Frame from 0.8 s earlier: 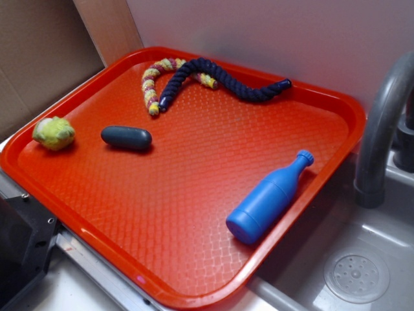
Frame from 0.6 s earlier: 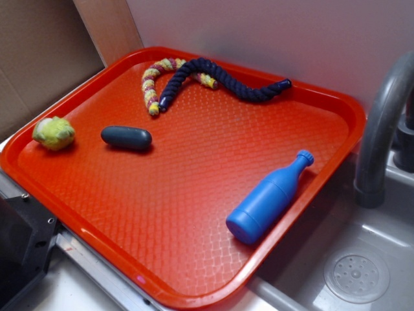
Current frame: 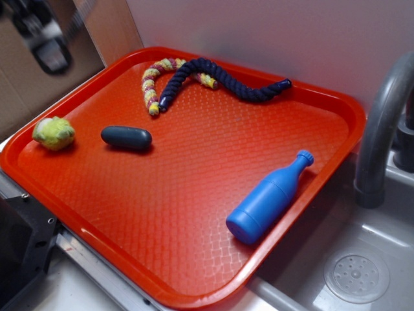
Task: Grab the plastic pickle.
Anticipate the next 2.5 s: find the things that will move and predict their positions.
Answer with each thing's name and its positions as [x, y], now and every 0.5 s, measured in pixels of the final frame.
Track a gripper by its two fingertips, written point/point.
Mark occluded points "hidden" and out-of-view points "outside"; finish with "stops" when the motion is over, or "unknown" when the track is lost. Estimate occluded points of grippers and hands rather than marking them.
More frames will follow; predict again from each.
dark green plastic pickle: [127, 138] [127, 138] [128, 137] [109, 118] [72, 32] hidden
robot's right gripper: [58, 26]/[71, 54] [131, 104]/[115, 140] [156, 133]/[139, 162] [130, 111]/[119, 134] [98, 21]/[100, 41] outside

